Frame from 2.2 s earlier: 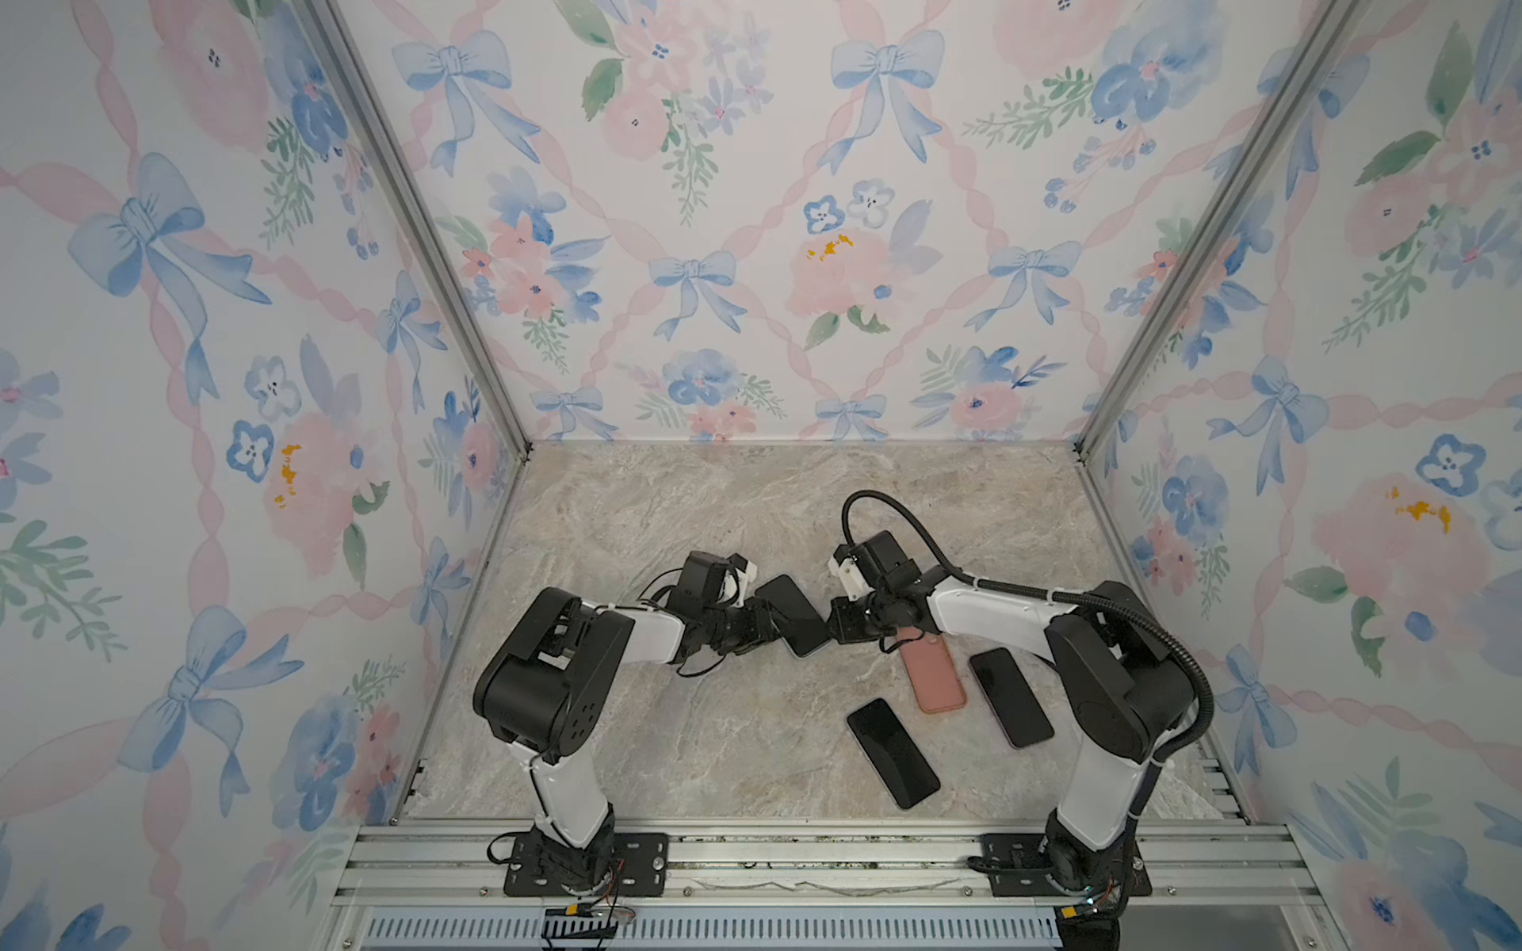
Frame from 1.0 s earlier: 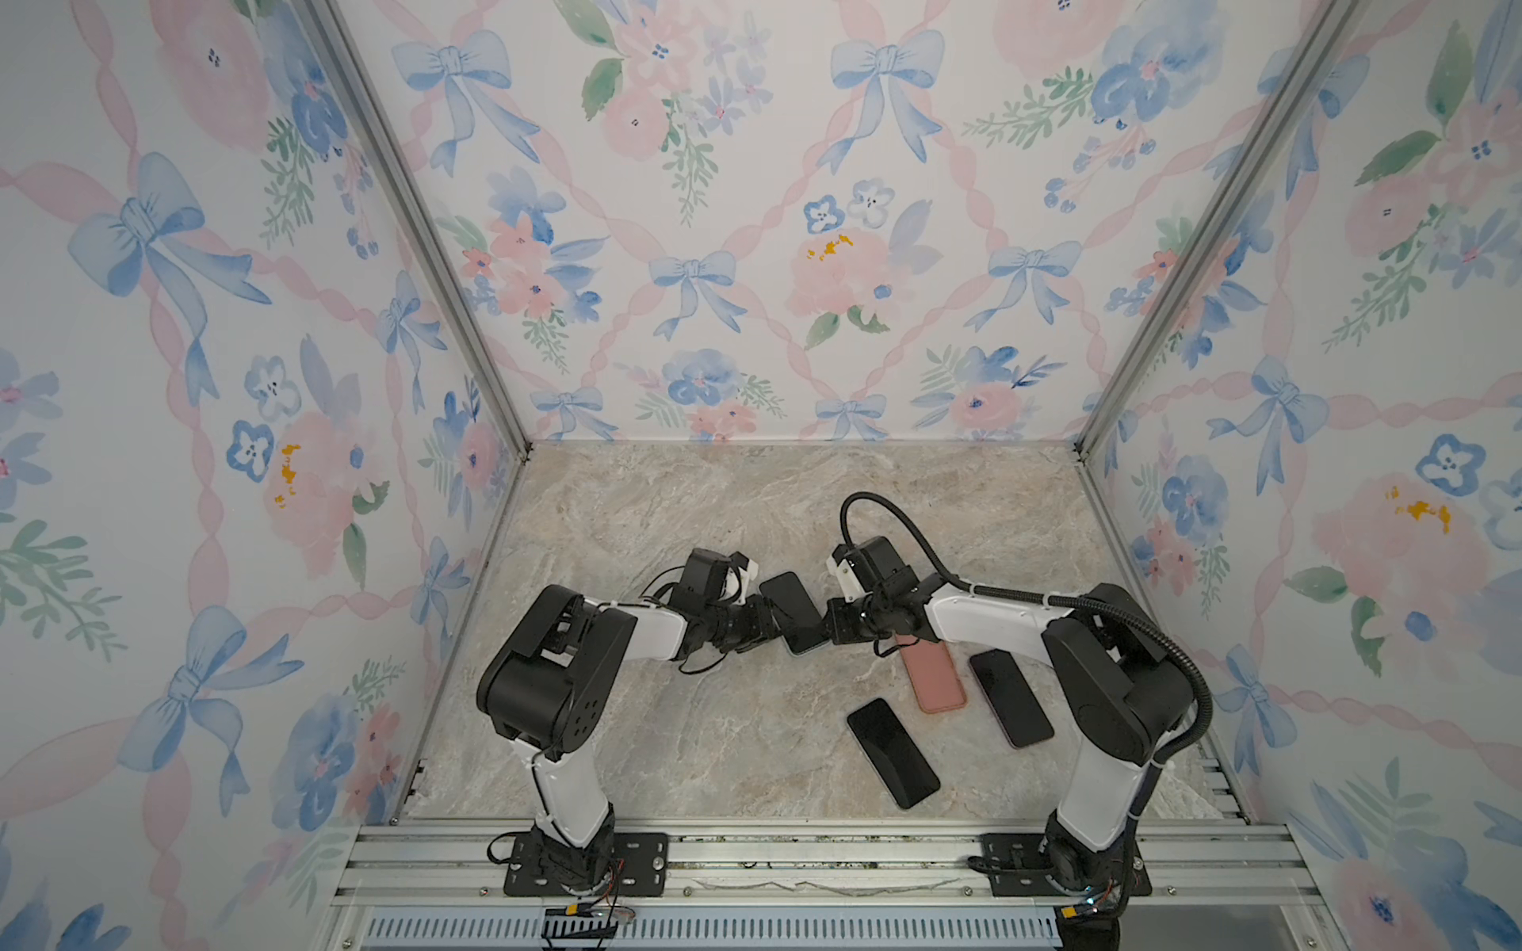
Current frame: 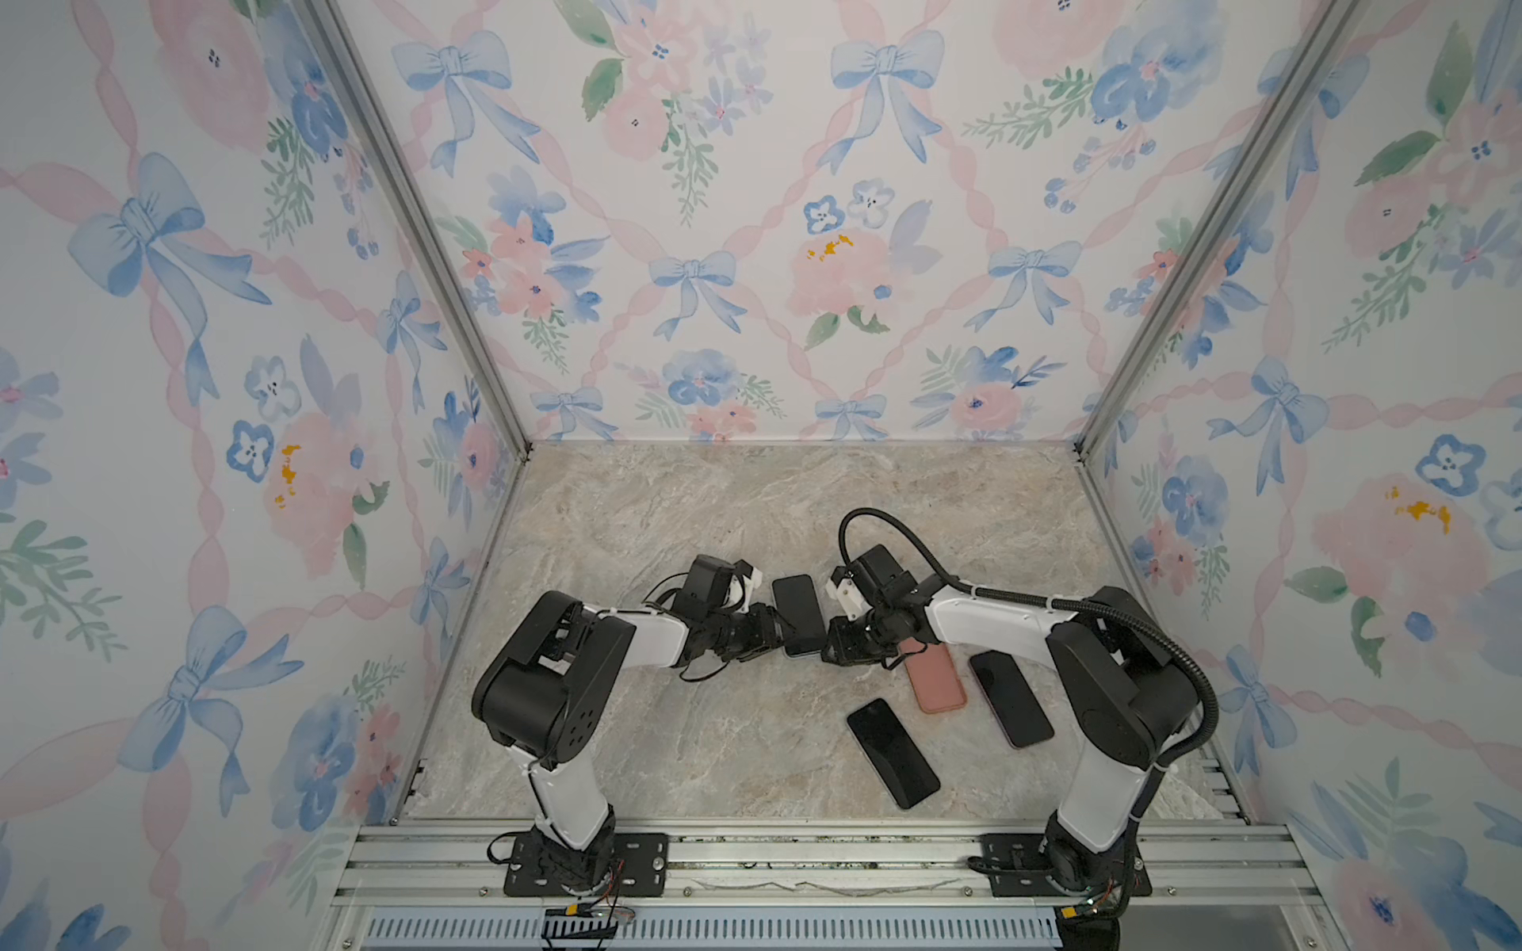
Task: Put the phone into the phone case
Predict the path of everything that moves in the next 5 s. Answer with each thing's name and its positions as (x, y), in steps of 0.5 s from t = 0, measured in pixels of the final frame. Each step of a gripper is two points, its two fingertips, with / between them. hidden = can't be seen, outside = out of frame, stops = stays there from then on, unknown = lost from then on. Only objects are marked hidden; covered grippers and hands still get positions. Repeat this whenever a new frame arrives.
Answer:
robot's left gripper: (781, 644)/(798, 637) (782, 645)/(799, 638) (783, 646)/(800, 640) (783, 646)/(800, 639) (783, 646)/(800, 640) (777, 652)/(794, 646) (776, 664)/(793, 656) (786, 659)/(799, 653) (789, 658)/(793, 656) (788, 657)/(791, 655) (764, 611)/(781, 604)
robot's right gripper: (821, 658)/(834, 657) (823, 649)/(835, 649) (825, 646)/(832, 646) (825, 647)/(829, 647) (825, 648)/(830, 648) (830, 646)/(841, 645) (816, 631)/(835, 631) (815, 637)/(833, 637) (814, 637)/(827, 637) (820, 634)/(827, 635) (797, 593)/(813, 594)

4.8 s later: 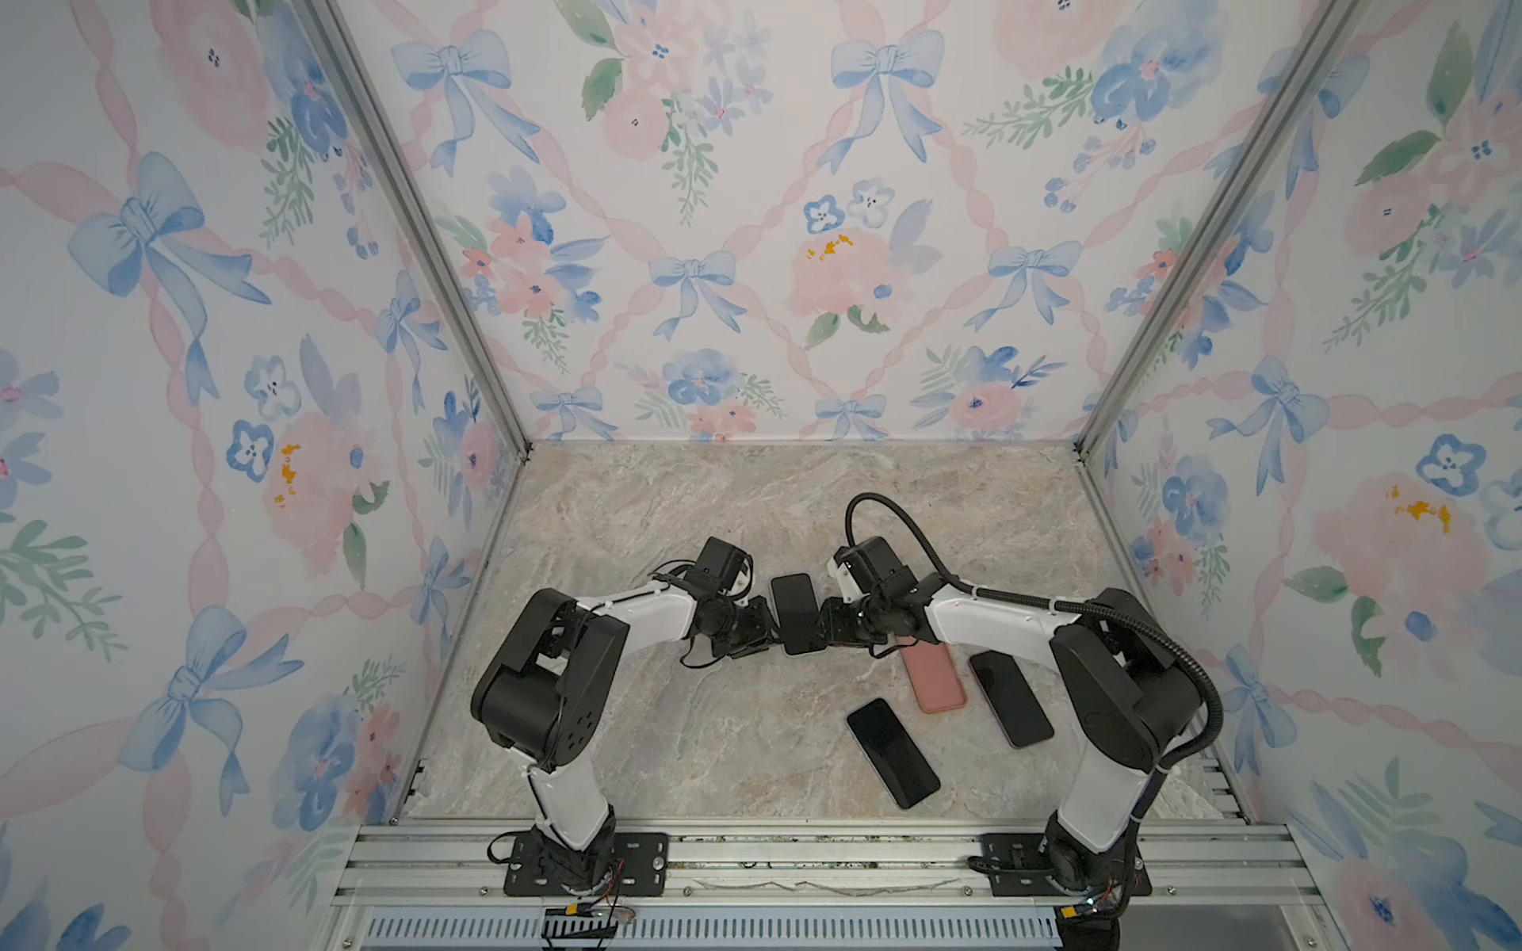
black phone in dark case: (799, 613) (799, 613) (800, 613) (801, 610) (803, 602) (802, 574) (797, 548) stops
robot's left gripper: (769, 646)/(784, 640) (768, 599)/(785, 592) (775, 598)/(789, 593) (778, 597)/(789, 593) (784, 585)/(795, 581) (783, 554)/(794, 549) (782, 531)/(792, 527) (780, 530)/(791, 525) (772, 541)/(792, 533) (785, 635)/(812, 631) (784, 656)/(811, 652)
robot's right gripper: (812, 632)/(828, 633) (804, 582)/(822, 584) (800, 590)/(815, 591) (807, 589)/(815, 590) (811, 582)/(820, 584) (809, 549)/(818, 551) (807, 531)/(816, 533) (804, 526)/(814, 529) (832, 524)/(849, 527) (909, 668)/(927, 668) (904, 690)/(916, 688)

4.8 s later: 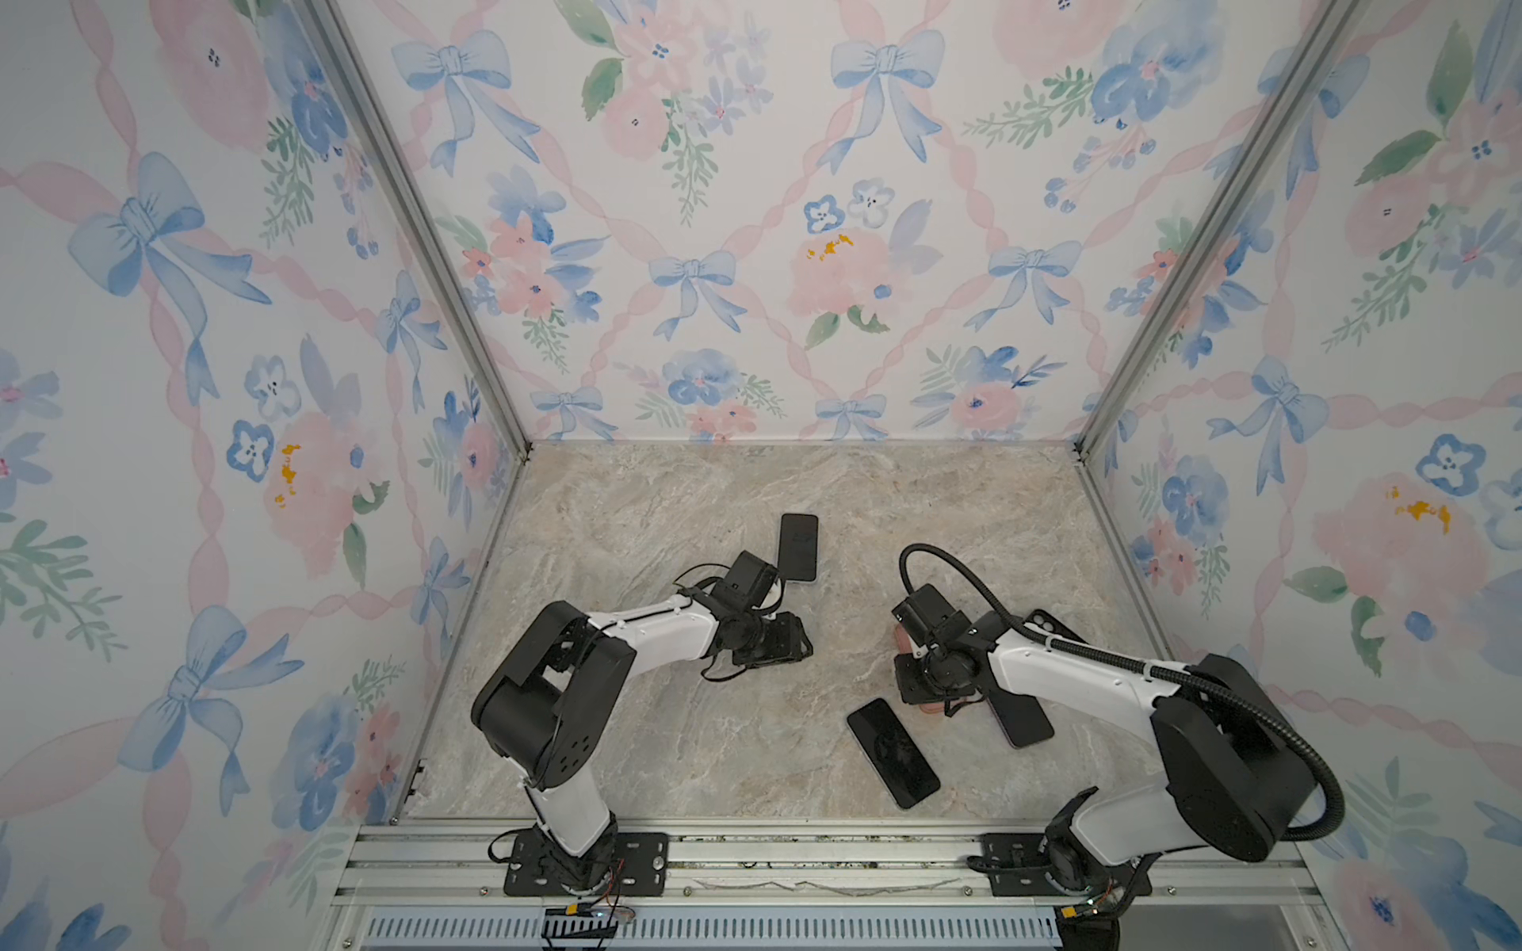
pink phone case: (930, 663) (930, 663) (925, 665) (923, 666) (923, 666) (923, 666) (923, 666) (906, 650) (844, 647) (817, 653) (816, 652)
robot's left gripper: (784, 655)/(811, 651) (783, 653)/(809, 648) (764, 642)/(790, 634) (739, 647)/(764, 638) (743, 649)/(768, 640) (751, 655)/(776, 646) (752, 654)/(777, 646) (750, 652)/(774, 643) (739, 659)/(764, 649) (738, 660)/(762, 651) (770, 692)/(796, 685)
robot's right gripper: (904, 688)/(919, 687) (903, 684)/(908, 683) (873, 656)/(874, 656) (806, 666)/(807, 666) (842, 667)/(862, 662) (902, 670)/(927, 667) (900, 671)/(911, 669) (888, 659)/(889, 659) (818, 647)/(819, 647) (790, 664)/(801, 662) (857, 728)/(890, 713)

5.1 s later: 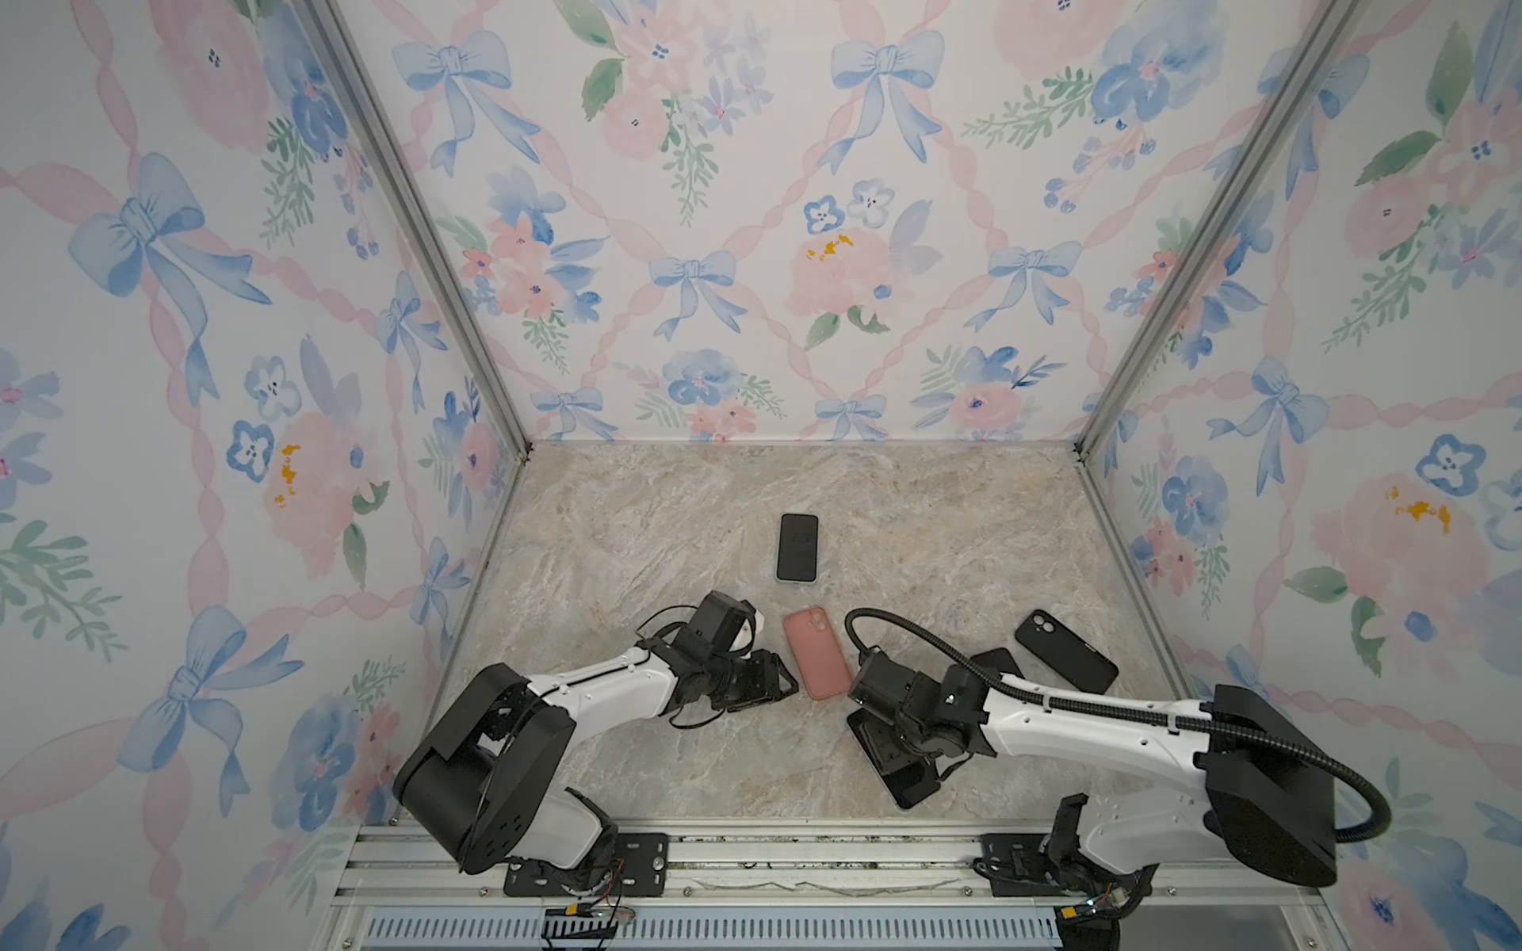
black phone: (892, 751) (892, 751) (885, 751) (879, 746) (870, 740) (860, 734) (859, 733) (861, 732) (865, 727) (856, 647) (854, 622)
robot's left gripper: (771, 695)/(797, 688) (772, 699)/(798, 692) (771, 699)/(798, 692) (791, 692)/(814, 685) (809, 704)/(827, 696) (817, 711)/(829, 705) (823, 709)/(831, 704) (824, 711)/(828, 708) (833, 699)/(835, 698) (821, 626)/(823, 625) (817, 603)/(818, 602)
robot's right gripper: (871, 748)/(905, 731) (865, 770)/(916, 743) (861, 762)/(903, 742) (858, 754)/(898, 736) (845, 745)/(882, 727) (837, 741)/(874, 724) (835, 740)/(871, 723) (836, 741)/(873, 722) (827, 711)/(870, 687) (874, 628)/(917, 630) (906, 628)/(918, 658)

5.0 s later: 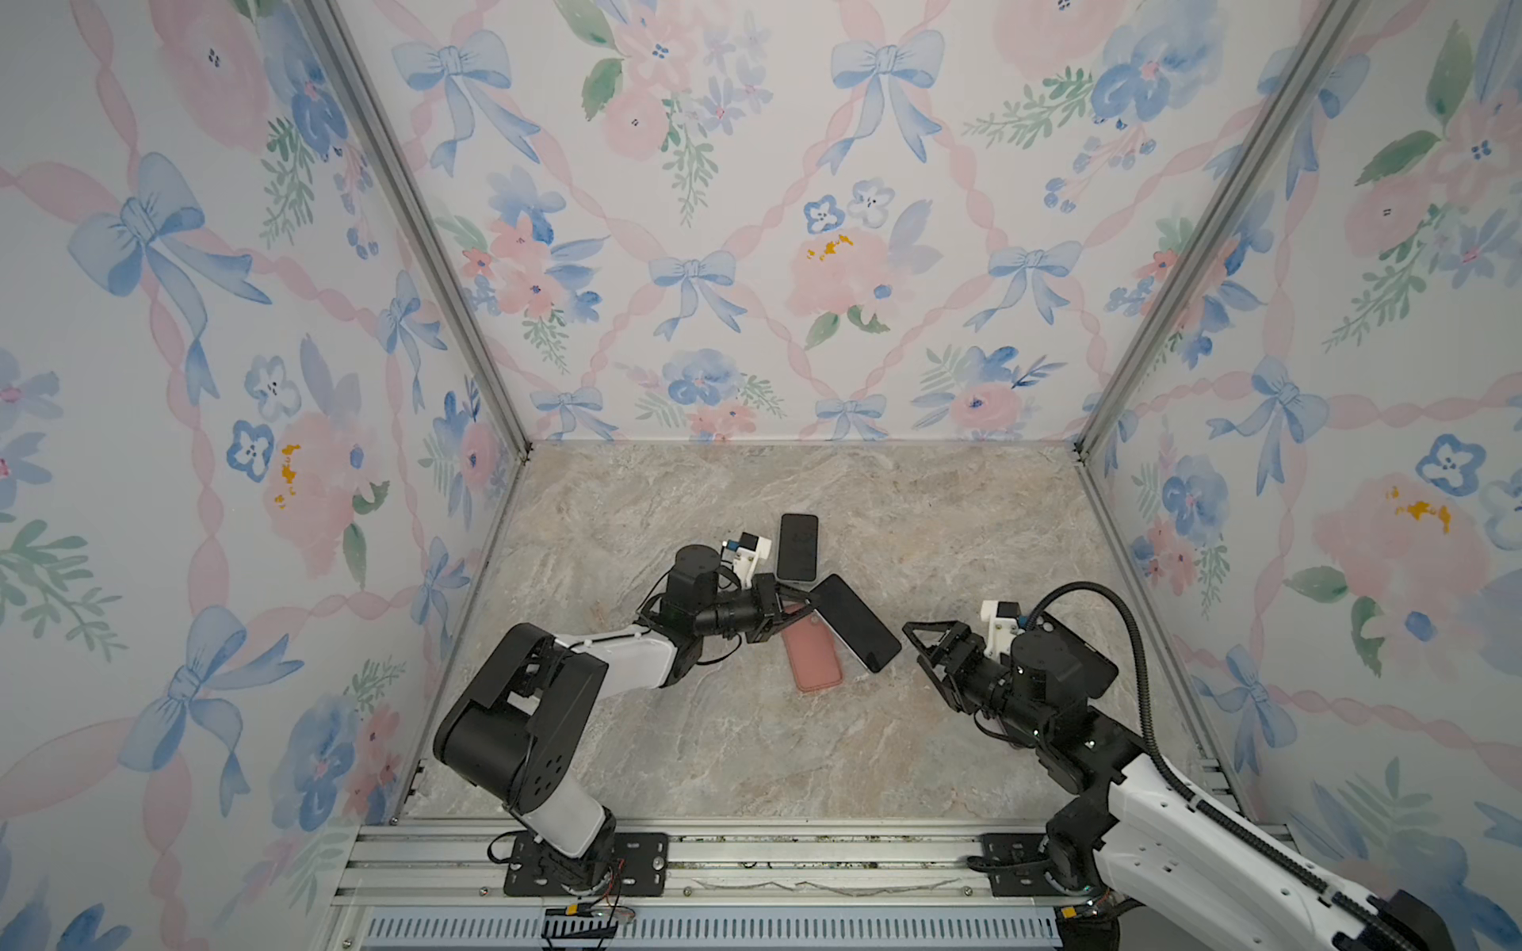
black phone: (854, 623) (861, 604) (856, 596) (850, 594) (852, 604) (854, 623) (863, 635) (878, 637) (892, 637) (872, 635) (857, 633)
robot's left gripper: (818, 605)/(819, 604) (822, 588)/(823, 587) (823, 584)/(823, 583) (812, 583)/(812, 582) (809, 592)/(810, 588) (784, 614)/(797, 601) (774, 674)/(792, 659) (801, 693)/(821, 680) (845, 690)/(865, 681) (787, 630)/(806, 620) (779, 613)/(799, 602)
robot's right gripper: (905, 626)/(919, 655) (902, 617)/(905, 642) (882, 606)/(881, 622) (882, 607)/(881, 617) (883, 613)/(883, 617) (884, 632)/(885, 635) (893, 640)/(895, 642) (908, 643)/(910, 645) (922, 645)/(923, 647) (900, 640)/(902, 643) (876, 637)/(877, 640)

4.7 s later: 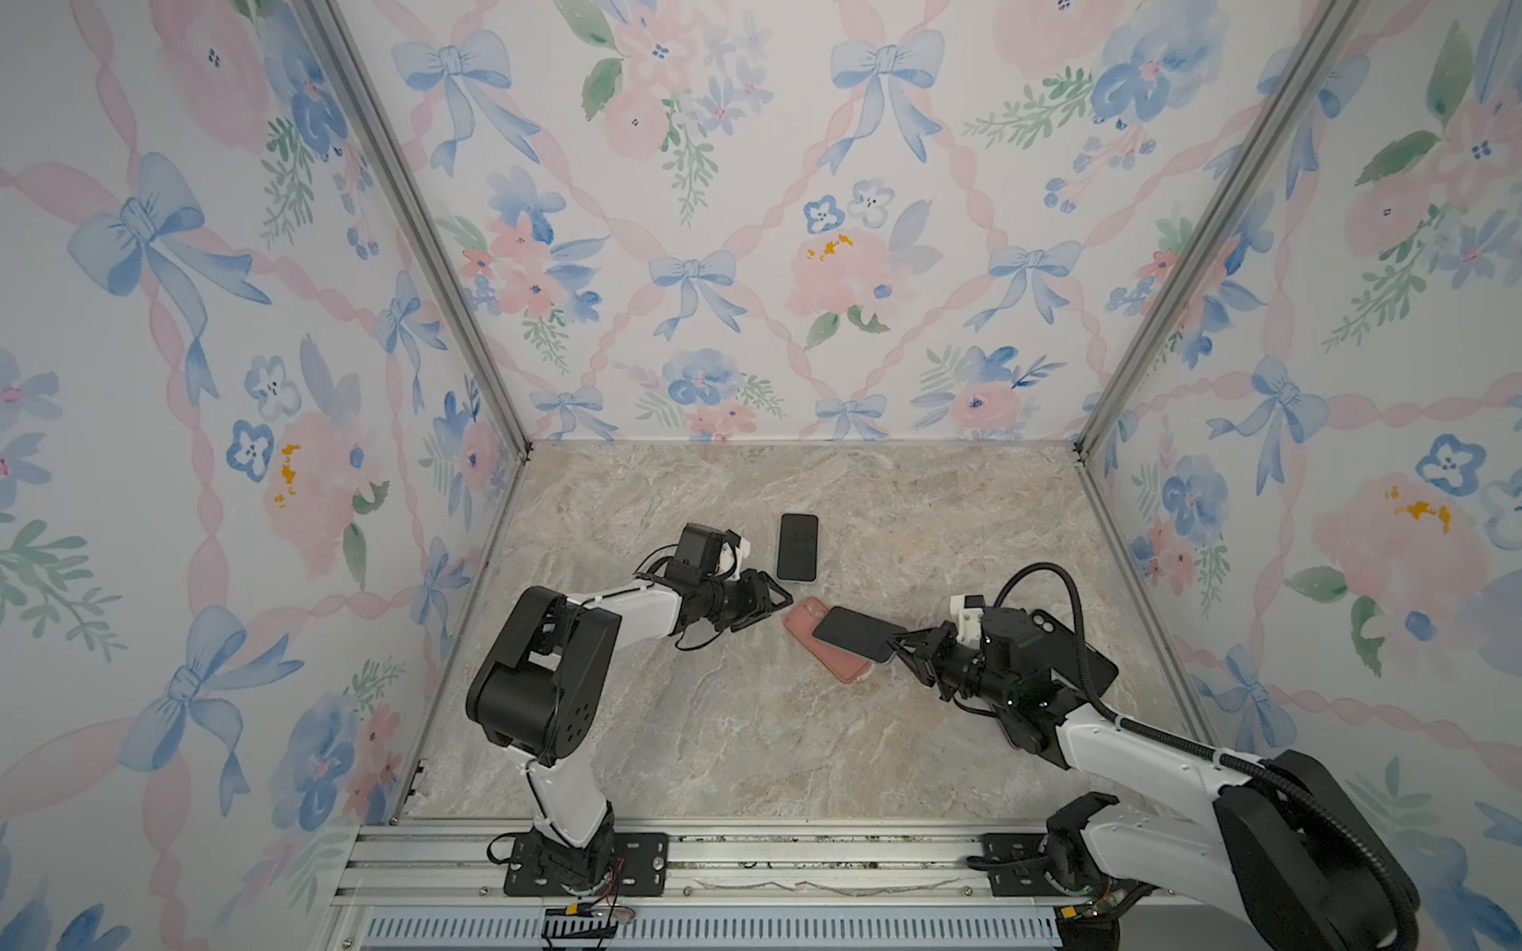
black phone: (861, 632) (855, 633) (849, 634) (842, 632) (835, 627) (829, 635) (828, 648) stops
robot's left gripper: (772, 612)/(792, 601) (791, 616)/(810, 607) (797, 627)/(815, 617) (798, 629)/(816, 620) (790, 626)/(809, 617) (778, 634)/(798, 624) (785, 670)/(805, 661) (784, 671)/(803, 662) (778, 671)/(798, 662) (786, 651)/(805, 643) (787, 652)/(805, 645)
robot's right gripper: (888, 638)/(889, 641) (874, 635)/(875, 637) (877, 640)/(878, 643) (872, 638)/(873, 641) (863, 633)/(864, 636) (851, 637)/(853, 640) (845, 649)/(855, 662) (852, 652)/(874, 667) (861, 660)/(886, 669) stops

